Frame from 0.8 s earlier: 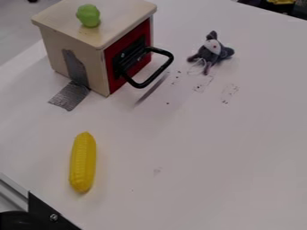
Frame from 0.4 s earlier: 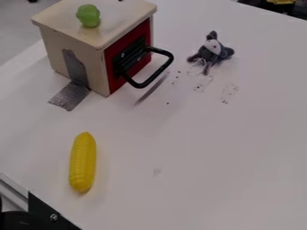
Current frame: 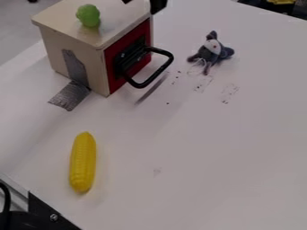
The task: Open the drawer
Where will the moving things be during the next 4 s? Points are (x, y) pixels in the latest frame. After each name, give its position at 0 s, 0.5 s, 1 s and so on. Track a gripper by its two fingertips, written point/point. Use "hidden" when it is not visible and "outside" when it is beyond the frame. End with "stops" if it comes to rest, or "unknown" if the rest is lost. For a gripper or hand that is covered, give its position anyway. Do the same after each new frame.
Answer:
red-front wooden drawer: (121, 52) (121, 52) (121, 52) (124, 53) (127, 55) (126, 55) (130, 57) (140, 62) (150, 68)
black robot gripper: (125, 3)/(153, 13) (129, 25)/(157, 37) (133, 48)/(160, 60) (139, 65)/(163, 83) (144, 77)/(165, 98) (142, 86)/(161, 104) (145, 95)/(161, 109) (162, 107)/(170, 113) (176, 116)/(184, 122)

